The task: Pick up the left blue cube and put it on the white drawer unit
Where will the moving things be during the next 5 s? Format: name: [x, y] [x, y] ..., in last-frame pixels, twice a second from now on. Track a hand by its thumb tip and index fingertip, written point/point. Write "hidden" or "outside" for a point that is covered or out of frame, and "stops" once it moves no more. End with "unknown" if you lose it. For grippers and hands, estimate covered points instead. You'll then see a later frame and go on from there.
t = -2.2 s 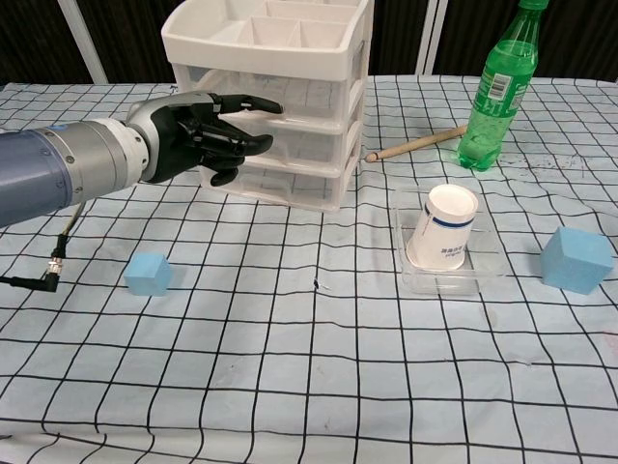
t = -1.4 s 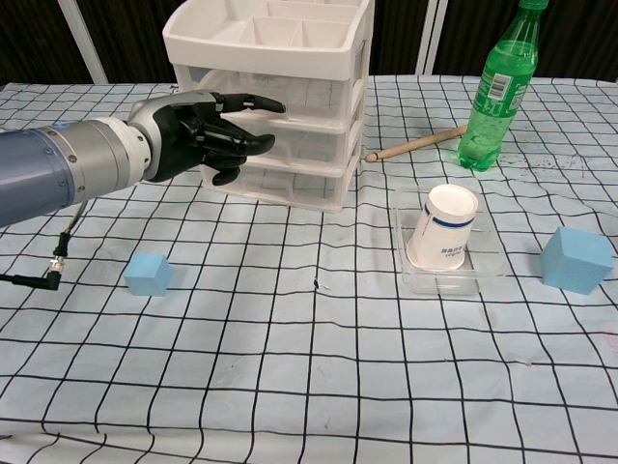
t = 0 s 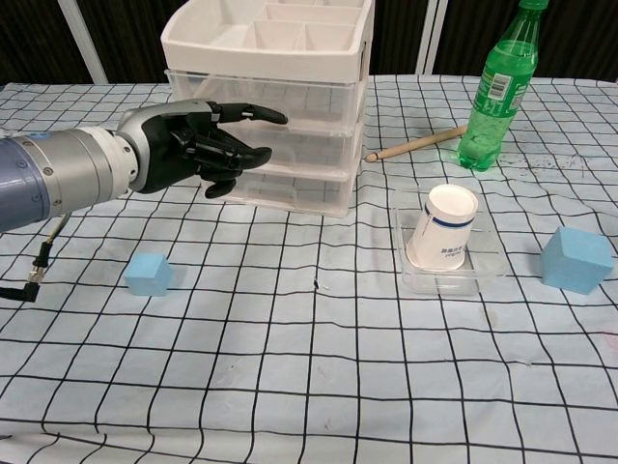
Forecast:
clear plastic drawer: [273, 96] [274, 97] [275, 105] [275, 114] [275, 115] [275, 115] [275, 115] [275, 115] [273, 120] [267, 133] [262, 144]
five-fingered robot hand: [270, 153]/[287, 121] [270, 155]/[290, 122] [270, 169]/[292, 134] [265, 184]/[289, 146] [252, 195]/[280, 151] [208, 185]/[248, 118] [171, 166]/[218, 88] [166, 153]/[208, 88] [176, 160]/[211, 117] [174, 174]/[208, 148] [166, 195]/[213, 128]

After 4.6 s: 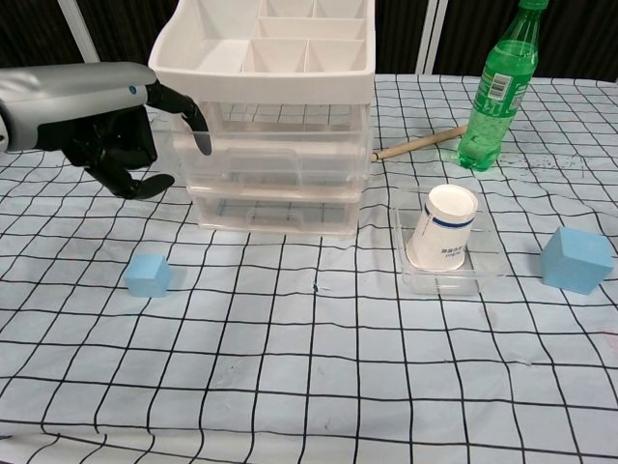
small blue cube: [148, 275] [148, 275] [148, 275] [148, 275] [148, 275] [148, 275] [148, 275] [147, 274] [140, 231] [159, 158] [157, 147]
white drawer unit: [270, 116] [270, 116] [270, 116] [270, 116] [270, 116] [270, 116] [270, 116] [270, 116] [272, 116] [286, 112] [293, 115]
clear plastic drawer: [265, 137] [262, 145] [260, 150] [260, 150] [260, 150] [260, 150] [260, 150] [260, 150] [264, 147] [293, 133] [305, 143]
five-fingered robot hand: [173, 180]/[208, 153] [164, 199]/[214, 122] [148, 189]/[207, 75] [85, 132]/[139, 20] [16, 155]/[63, 71] [29, 277]/[74, 219] [89, 284]/[120, 239] [130, 285]/[150, 251] [121, 238]/[145, 206] [135, 166]/[164, 127] [132, 154]/[164, 114]

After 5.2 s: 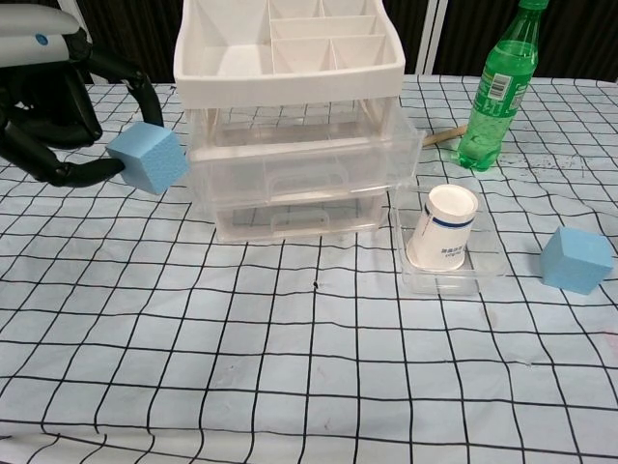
small blue cube: [148, 158] [156, 130] [222, 111] [243, 104] [243, 159] [242, 162] [242, 162] [242, 160] [238, 153] [232, 145] [232, 140]
clear plastic drawer: [302, 153] [301, 154] [301, 154] [301, 154] [301, 154] [301, 154] [301, 154] [300, 153] [293, 148] [287, 141] [287, 136]
five-fingered robot hand: [123, 164]/[156, 126] [129, 138]/[162, 95] [200, 118]/[227, 79] [223, 114]/[244, 73] [221, 135]/[252, 75] [251, 97]/[259, 92] [272, 195]/[279, 194] [277, 248]/[283, 247] [267, 250]/[273, 249] [279, 241]/[285, 239] [301, 235]/[305, 232]

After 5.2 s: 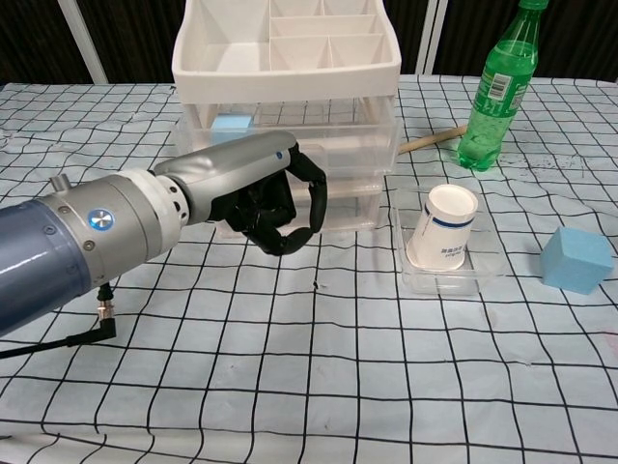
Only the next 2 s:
small blue cube: [233, 138] [237, 123] [236, 115] [232, 110] [232, 109]
clear plastic drawer: [287, 134] [289, 120] [286, 112] [282, 108] [280, 107]
five-fingered robot hand: [311, 232]/[315, 229] [295, 208]/[300, 205] [283, 194]/[287, 190] [269, 187]/[273, 184] [257, 188]/[261, 185]

